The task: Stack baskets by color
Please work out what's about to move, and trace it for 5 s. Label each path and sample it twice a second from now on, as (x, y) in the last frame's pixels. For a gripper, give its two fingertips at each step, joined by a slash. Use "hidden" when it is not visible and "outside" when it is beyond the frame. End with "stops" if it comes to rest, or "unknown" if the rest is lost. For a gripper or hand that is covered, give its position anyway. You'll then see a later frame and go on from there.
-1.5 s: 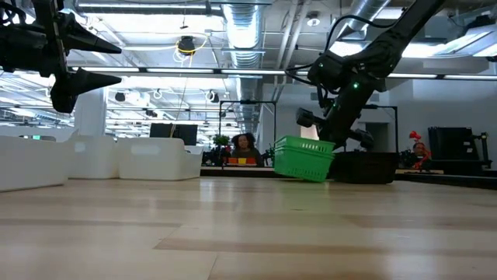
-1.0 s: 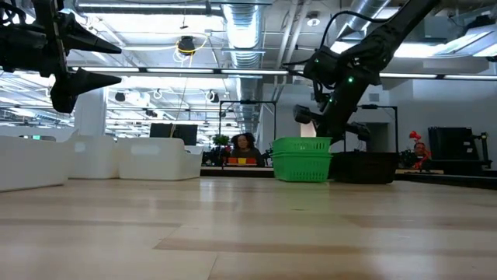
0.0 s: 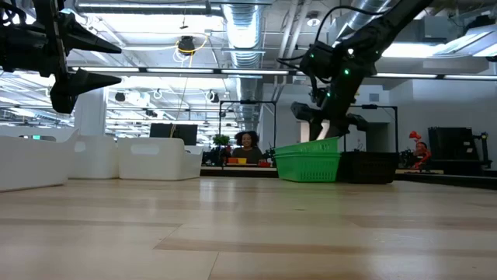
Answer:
white plastic bin: (159, 159) (159, 159) (159, 159) (159, 159) (159, 159) (159, 159) (159, 159) (171, 159) (168, 142) (148, 115) (128, 88)
robot's left gripper: (121, 79)/(121, 53) (121, 78)/(120, 52) (121, 78)/(120, 52) (121, 40)/(118, 10) (120, 70)/(135, 59) (133, 51)/(148, 40) (127, 41)/(140, 29) (126, 41)/(140, 29) (125, 44)/(139, 32) stops
robot's right gripper: (309, 146)/(322, 149) (312, 131)/(326, 131) (288, 127)/(301, 129) (247, 80)/(258, 87) (250, 81)/(260, 86) (194, 98)/(202, 100) (145, 110)/(153, 109) (149, 146)/(157, 144) (170, 152)/(170, 152) (134, 92)/(134, 92) (113, 81)/(113, 81)

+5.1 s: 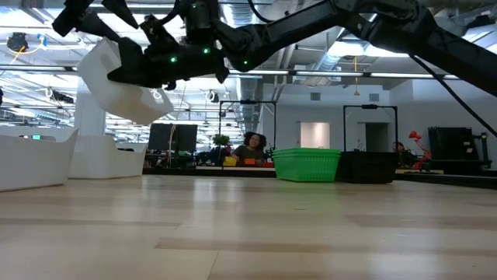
white plastic bin: (124, 82) (135, 104) (145, 127) (173, 139) (214, 146) (220, 149) (218, 150) (216, 152) (216, 152) (220, 154) (222, 154)
white plastic bin: (101, 158) (118, 152) (135, 147) (169, 148) (214, 153) (221, 155) (218, 155) (215, 156) (215, 156) (220, 158) (222, 158)
robot's left gripper: (122, 42)/(137, 30) (122, 43)/(136, 31) (121, 44)/(135, 32) (120, 45)/(134, 34) (117, 48)/(131, 37) stops
robot's right gripper: (112, 76)/(112, 76) (106, 97)/(106, 97) (119, 121)/(119, 121) (180, 139)/(180, 139) (223, 139)/(223, 139) (223, 138)/(223, 138) (223, 135)/(224, 136) (218, 81)/(221, 85) (203, 150)/(204, 150) (210, 164)/(210, 164) (211, 134)/(211, 134)

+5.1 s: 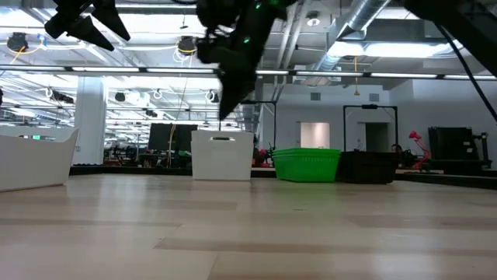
white plastic bin: (30, 162) (30, 162) (30, 162) (30, 162) (30, 162) (34, 162) (39, 161) (45, 161) (87, 157) (129, 153) (151, 150)
robot's left gripper: (114, 49)/(128, 40) (112, 51)/(126, 42) (112, 51)/(126, 42) (111, 50)/(126, 42) (103, 63)/(116, 53) (69, 112)/(73, 110) (78, 126)/(74, 131) (103, 146)/(98, 151) (201, 133)/(203, 132) (211, 68)/(212, 62) outside
robot's right gripper: (224, 123)/(224, 123) (299, 155)/(299, 155) (313, 172)/(313, 172) (284, 161)/(284, 161) (217, 82)/(218, 83) (210, 62)/(210, 63) (223, 72)/(223, 73) (226, 65)/(226, 66) (239, 66)/(239, 68) (258, 85)/(256, 87) (224, 90)/(210, 81)

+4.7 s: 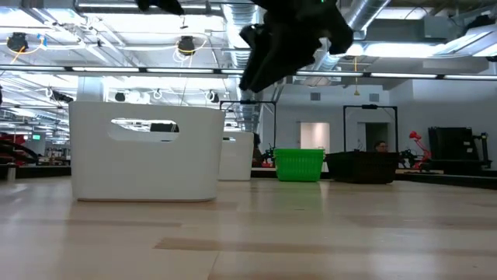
white plastic bin: (146, 152) (154, 149) (162, 145) (170, 142) (193, 124) (231, 47) (230, 92) (235, 100) (231, 109) (228, 115) (229, 115)
robot's left gripper: (190, 22)/(190, 6) outside (138, 7)/outside (136, 9)/outside (134, 11)/outside stops
robot's right gripper: (253, 90)/(244, 89) (213, 96)/(208, 94) (218, 109)/(232, 118) (207, 164)/(227, 172) (222, 164)/(222, 164) (240, 73)/(241, 73) (246, 102)/(246, 102) (255, 111)/(255, 111) (245, 120)/(245, 120) (251, 124)/(251, 124) (252, 124)/(252, 124)

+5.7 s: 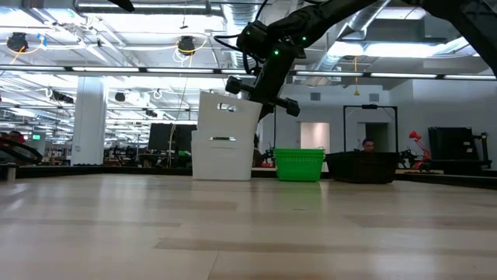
white plastic bin: (222, 154) (225, 154) (227, 154) (230, 154) (235, 154) stops
white plastic bin: (222, 158) (225, 158) (227, 158) (230, 158) (235, 158) stops
white plastic bin: (229, 117) (229, 127) (228, 138) (230, 143) (235, 144) stops
robot's left gripper: (133, 12)/outside (134, 12)/outside (134, 12)/outside (133, 12)/outside (134, 12)/outside (136, 1)/outside (137, 6)/(149, 1) outside outside outside outside
robot's right gripper: (251, 125)/(251, 125) (248, 124)/(253, 126) (238, 119)/(250, 124) (231, 118)/(244, 123) (228, 133)/(240, 136) (262, 39)/(270, 43) outside outside/(349, 5) outside outside outside

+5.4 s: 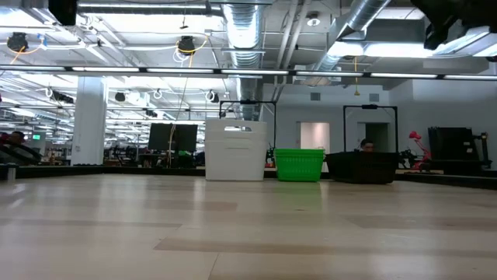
robot's left gripper: outside (111, 15)/outside (119, 59)/(100, 38) (119, 56)/(98, 34) stops
robot's right gripper: outside outside/(398, 16) (397, 40)/(388, 55) (395, 68)/(386, 78) (394, 72)/(386, 82) stops

